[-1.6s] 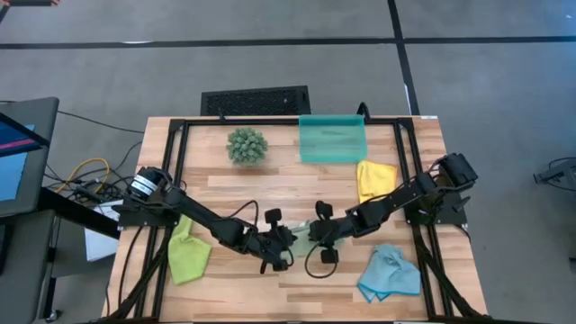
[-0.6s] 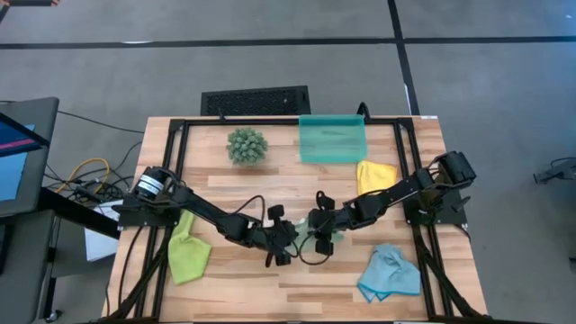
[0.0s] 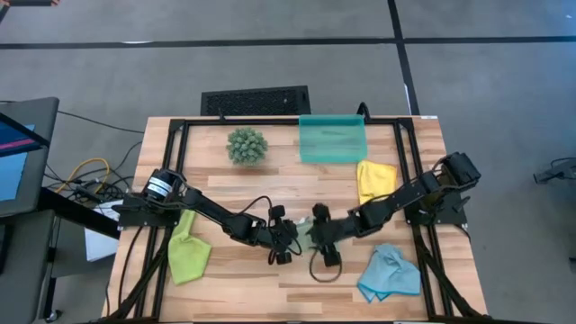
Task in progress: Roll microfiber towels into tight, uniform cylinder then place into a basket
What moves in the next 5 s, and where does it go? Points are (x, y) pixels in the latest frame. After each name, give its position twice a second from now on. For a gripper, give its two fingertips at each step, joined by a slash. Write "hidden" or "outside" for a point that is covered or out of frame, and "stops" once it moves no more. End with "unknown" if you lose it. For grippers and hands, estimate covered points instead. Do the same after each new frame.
pale green towel: (311, 237) (311, 237) (311, 237) (311, 237) (315, 226) (324, 193) (333, 134) stops
robot's left gripper: (296, 234)/(296, 234) (294, 234)/(294, 234) (287, 234)/(287, 235) (287, 234)/(287, 234) (272, 227)/(272, 227) (266, 226)/(266, 226) (273, 224)/(273, 224) (275, 211)/(275, 211) (282, 212)/(282, 212) (278, 205)/(278, 206) (275, 210)/(275, 211)
robot's right gripper: (308, 247)/(305, 234) (304, 246)/(301, 232) (299, 240)/(298, 224) (302, 237)/(302, 228) (312, 222)/(312, 220) (322, 192)/(322, 191) (330, 133)/(331, 132) (325, 132)/(325, 130) (326, 125)/(330, 113) (311, 145)/(311, 140) (322, 203)/(322, 201)

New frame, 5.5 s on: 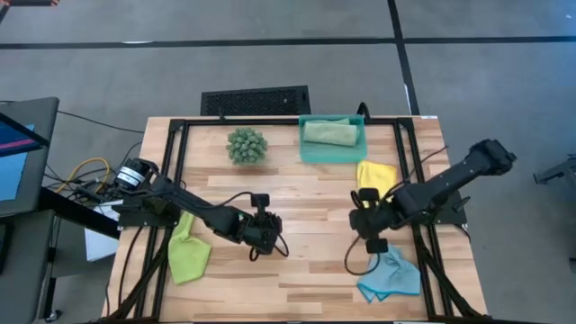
yellow towel: (376, 184) (376, 184) (359, 195) (321, 210) (304, 214) (307, 212) (306, 212) (304, 213) (308, 232) (307, 242) (308, 237)
robot's left gripper: (277, 219)/(277, 219) (282, 221)/(282, 221) (283, 221)/(283, 221) (275, 211)/(275, 211) (276, 219)/(276, 219) (294, 225)/(294, 226) (295, 225)/(295, 228) (299, 226)/(298, 229) (309, 224)/(309, 235) (311, 213)/(311, 220) (302, 219)/(302, 219)
robot's right gripper: (360, 225)/(360, 224) (373, 215)/(375, 208) (360, 209)/(361, 207) (316, 205)/(316, 205) (335, 203)/(338, 197) (332, 217)/(333, 209) (317, 220)/(316, 214) (314, 219)/(314, 217) (317, 230)/(317, 230) (322, 244)/(321, 243) (337, 239)/(337, 238)

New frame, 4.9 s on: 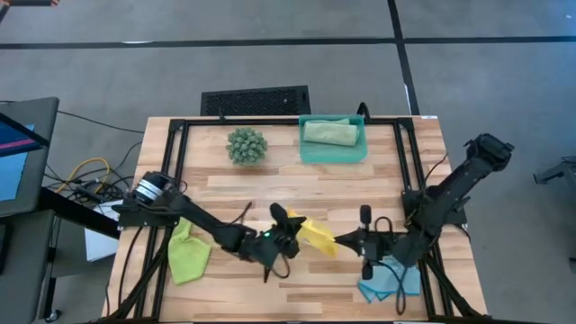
yellow towel: (308, 234) (307, 248) (310, 249) (309, 248) (308, 247) (309, 244) (311, 238) (315, 225) (319, 213) (316, 207) (312, 201)
robot's left gripper: (306, 219)/(306, 219) (296, 228)/(296, 232) (309, 228)/(308, 241) (303, 215)/(303, 220) (290, 219)/(290, 221) (294, 221)/(294, 232) (298, 226)/(297, 240) (305, 229)/(304, 241) (305, 225)/(304, 236) (274, 191)/(277, 200) (281, 194)/(284, 204)
robot's right gripper: (335, 240)/(335, 239) (332, 234)/(332, 233) (330, 235)/(330, 234) (334, 240)/(334, 239) (336, 222)/(336, 221) (334, 221)/(334, 220) (329, 210)/(329, 210) (351, 184)/(351, 183) (357, 172)/(362, 168) (342, 226)/(343, 214) (328, 229)/(327, 224)

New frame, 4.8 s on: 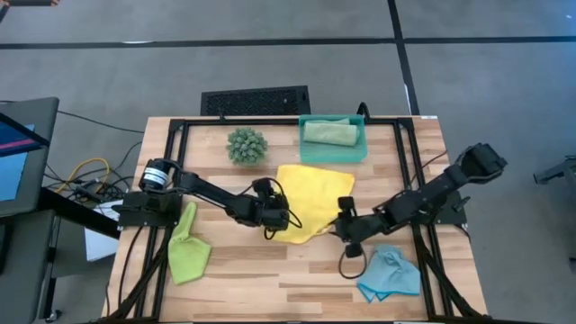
yellow towel: (312, 202) (311, 200) (309, 202) (309, 211) (309, 217) stops
robot's left gripper: (276, 193)/(279, 202) (279, 190)/(282, 200) (271, 185)/(274, 194) (280, 200)/(281, 210) (280, 209)/(280, 219) (277, 234)/(274, 244) (276, 255)/(272, 264) (277, 249)/(277, 249) (273, 243)/(273, 243) stops
robot's right gripper: (329, 232)/(328, 224) (330, 230)/(330, 226) (351, 241)/(351, 237) (335, 249)/(334, 245) (341, 254)/(340, 250) (334, 251)/(333, 247) (337, 256)/(335, 249) (352, 266)/(347, 256) (350, 258)/(346, 250) stops

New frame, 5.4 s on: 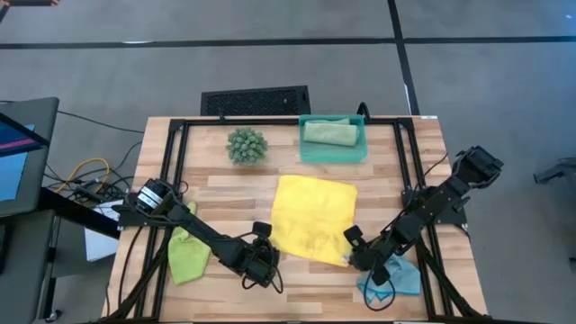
yellow towel: (311, 220) (312, 220) (313, 221) (316, 223) (319, 225) (321, 225) (322, 224) (321, 225) (319, 227) (320, 226) (320, 222)
robot's left gripper: (270, 247)/(270, 247) (270, 247)/(270, 247) (270, 247)/(270, 247) (270, 250)/(270, 250) (272, 255)/(272, 255) (275, 253)/(272, 260) (279, 253)/(277, 257) (278, 255)/(277, 255) (276, 253)/(276, 253) (279, 247)/(279, 247) (291, 199)/(291, 199)
robot's right gripper: (349, 263)/(349, 262) (349, 267)/(345, 258) (345, 269)/(342, 264) (350, 268)/(349, 268) (350, 270)/(350, 270) (354, 256)/(353, 256) (354, 255)/(354, 255) (351, 260)/(351, 259) (349, 269)/(349, 269) (354, 258)/(354, 257) (365, 219)/(365, 219)

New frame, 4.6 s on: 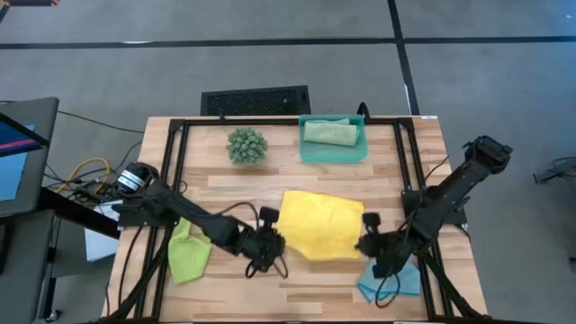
yellow towel: (320, 225) (320, 221) (320, 218) (320, 214) (319, 213) (318, 213) (319, 213) (320, 214) (320, 217) stops
robot's left gripper: (282, 236)/(282, 236) (292, 196)/(292, 196) (286, 194)/(286, 194) (284, 198)/(284, 198) (277, 198)/(277, 198) (278, 197)/(278, 197) (283, 194)/(283, 194) (279, 208)/(279, 208) (278, 210)/(278, 210) (280, 216)/(280, 216) (281, 210)/(281, 210)
robot's right gripper: (356, 246)/(356, 245) (365, 216)/(365, 216) (360, 209)/(360, 209) (359, 208)/(360, 207) (355, 205)/(355, 205) (352, 201)/(352, 201) (358, 210)/(358, 209) (348, 230)/(348, 230) (353, 229)/(353, 229) (348, 249)/(348, 249) (354, 234)/(354, 234)

